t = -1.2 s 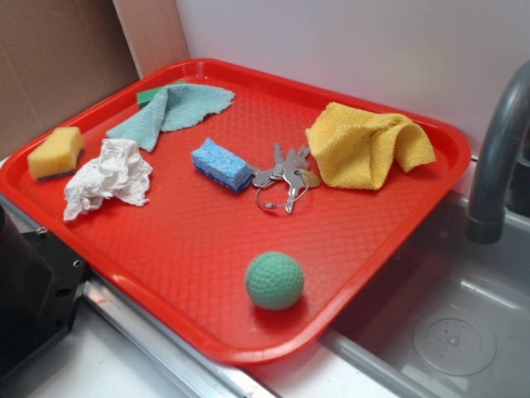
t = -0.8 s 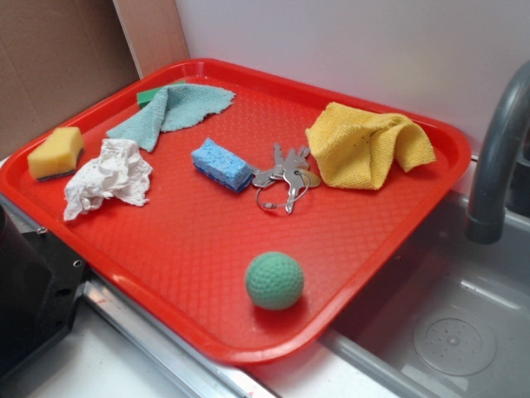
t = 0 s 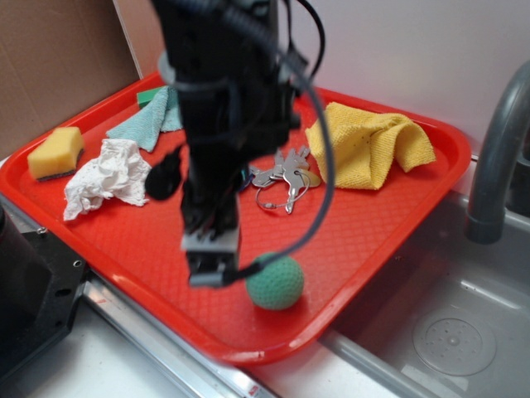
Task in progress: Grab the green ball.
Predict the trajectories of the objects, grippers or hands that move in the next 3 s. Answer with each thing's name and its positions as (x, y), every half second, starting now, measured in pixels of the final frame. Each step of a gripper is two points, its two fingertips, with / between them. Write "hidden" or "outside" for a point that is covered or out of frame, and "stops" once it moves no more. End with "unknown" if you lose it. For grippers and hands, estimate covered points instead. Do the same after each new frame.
green crocheted ball: (274, 281) (271, 283) (270, 284) (276, 292) (282, 304) (282, 307) (224, 259)
robot's right gripper: (231, 192)/(221, 266) (255, 268)/(231, 344) (255, 295)/(256, 346) (245, 276)/(251, 324) (256, 274)/(265, 346) (297, 302)/(306, 360) (225, 264)/(233, 296)

